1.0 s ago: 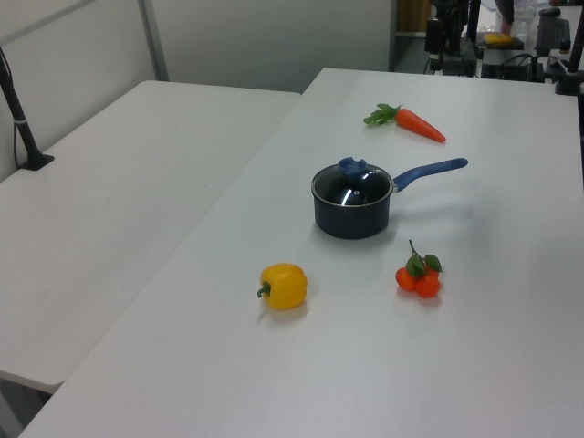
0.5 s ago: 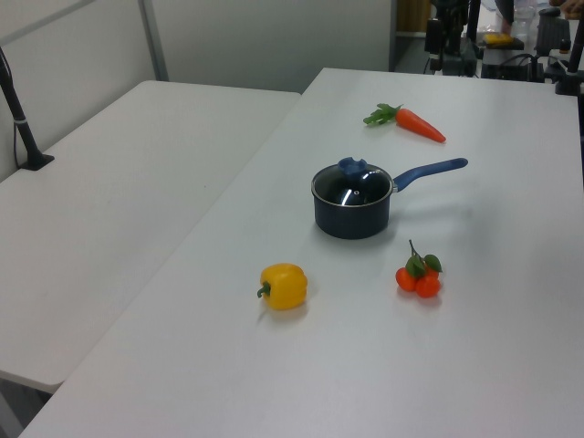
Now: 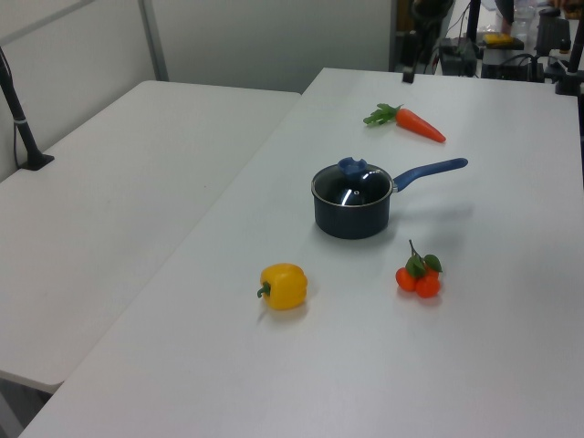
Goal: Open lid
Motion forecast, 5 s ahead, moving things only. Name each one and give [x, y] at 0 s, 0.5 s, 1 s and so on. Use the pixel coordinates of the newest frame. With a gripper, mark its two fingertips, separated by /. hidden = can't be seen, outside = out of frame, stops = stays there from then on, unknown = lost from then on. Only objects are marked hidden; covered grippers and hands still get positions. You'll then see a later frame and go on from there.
glass lid with blue knob: [352, 183] [352, 183] [352, 183] [352, 183] [352, 183] [352, 183] [352, 183] [365, 152] [392, 132] [422, 142] [429, 162]
gripper: [424, 65]/[408, 83] [383, 109]/[369, 128] [367, 140]/[355, 160] [364, 152]/[352, 171] [361, 157]/[351, 173] [360, 160]/[350, 176] [358, 163]/[349, 175] [365, 141]/[357, 152] [402, 104]/[391, 114] [431, 124]/[420, 134] [436, 145]/[425, 155]

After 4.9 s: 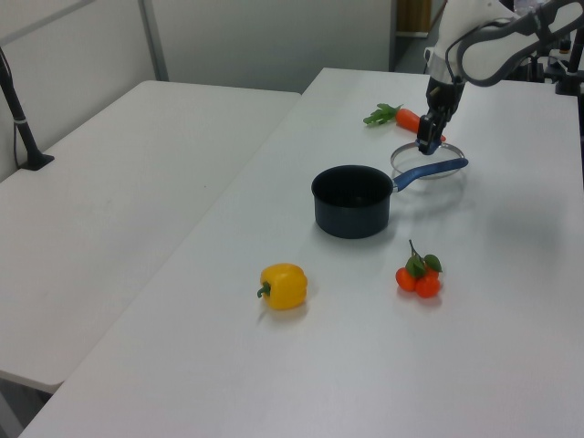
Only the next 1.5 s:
gripper: [435, 142]/[424, 151] [438, 151]/[427, 161] [442, 148]/[428, 161] [443, 120]/[426, 135]

